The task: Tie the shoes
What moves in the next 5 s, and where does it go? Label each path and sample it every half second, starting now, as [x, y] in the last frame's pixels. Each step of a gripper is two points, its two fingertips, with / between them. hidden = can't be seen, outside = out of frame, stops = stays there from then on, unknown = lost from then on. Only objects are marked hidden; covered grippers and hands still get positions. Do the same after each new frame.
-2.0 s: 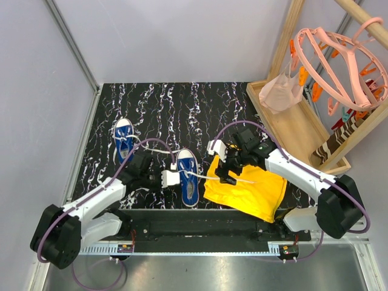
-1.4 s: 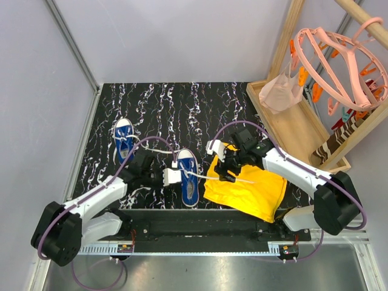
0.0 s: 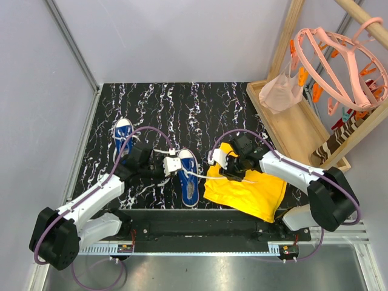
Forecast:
white shoelace: [195, 175] [195, 175] [195, 175] [195, 175] [195, 175] [193, 173] [187, 169] [182, 167] [184, 168] stops
robot's right gripper: [230, 179]/[230, 173] [231, 176]/[231, 174] [232, 176]/[232, 174] [240, 181]/[241, 175] [245, 182]/[245, 179] [234, 163]/[234, 163] [181, 136]/[181, 136] [161, 155]/[161, 155] [177, 149]/[181, 142] [188, 166]/[191, 159] [183, 171]/[183, 162]

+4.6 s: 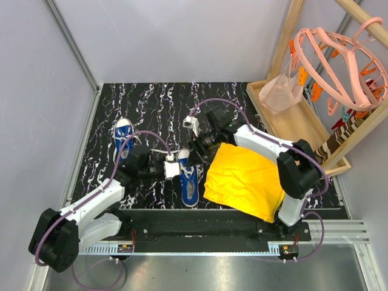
robot's left gripper: [180, 170]/[180, 170] [181, 172]/[181, 172] [181, 174]/[181, 174] [181, 174]/[181, 174] [178, 169]/[178, 173] [164, 165]/[164, 173] [166, 165]/[165, 172] [167, 163]/[166, 168] [167, 165]/[166, 167] [166, 163]/[166, 163] [174, 174]/[174, 174]
robot's right gripper: [187, 167]/[190, 160] [183, 171]/[183, 162] [182, 170]/[180, 160] [182, 172]/[180, 166] [182, 170]/[182, 170] [186, 173]/[186, 173] [186, 172]/[186, 172] [186, 172]/[186, 172] [186, 172]/[186, 172] [186, 171]/[186, 171] [183, 164]/[183, 164]

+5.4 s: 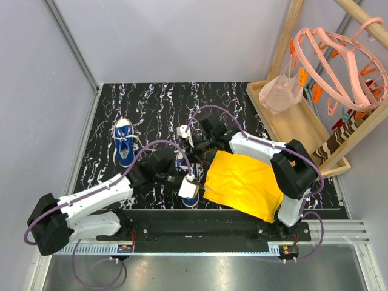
robot's left gripper: [203, 187]/[203, 187] [207, 184]/[207, 184] [204, 174]/[203, 180] [180, 165]/[181, 169] [184, 164]/[185, 168] [185, 165]/[186, 166] [186, 164]/[186, 164] stops
robot's right gripper: [182, 163]/[182, 163] [183, 165]/[183, 165] [188, 172]/[188, 172] [186, 168]/[186, 168] [184, 164]/[184, 164] [184, 163]/[184, 163] [193, 171]/[193, 168] [188, 176]/[188, 169] [185, 175]/[186, 169] [189, 176]/[189, 176] [196, 180]/[196, 180]

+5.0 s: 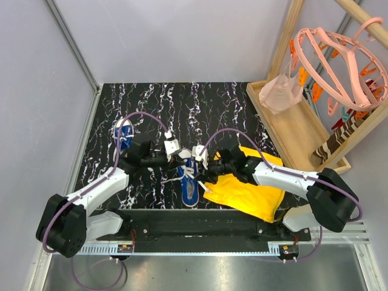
robot's left gripper: [186, 163]/[186, 163] [182, 168]/[182, 168] [176, 173]/[177, 178] [181, 155]/[182, 162] [187, 162]/[187, 165] [189, 163]/[189, 166] [188, 164]/[188, 168] [189, 164]/[189, 168] [189, 166]/[188, 169] stops

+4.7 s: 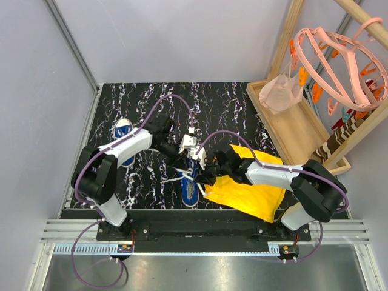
robot's right gripper: [194, 180]/[194, 180] [194, 181]/[194, 181] [193, 180]/[193, 180] [190, 175]/[190, 175] stops

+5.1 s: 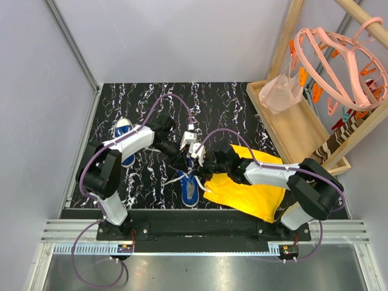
robot's right gripper: [191, 173]/[191, 173] [190, 171]/[190, 171] [189, 172]/[189, 172] [189, 172]/[189, 172] [190, 172]/[190, 172] [190, 171]/[190, 171] [190, 171]/[190, 171] [190, 171]/[190, 171] [190, 171]/[190, 171] [194, 167]/[195, 164] [197, 164]/[198, 163]

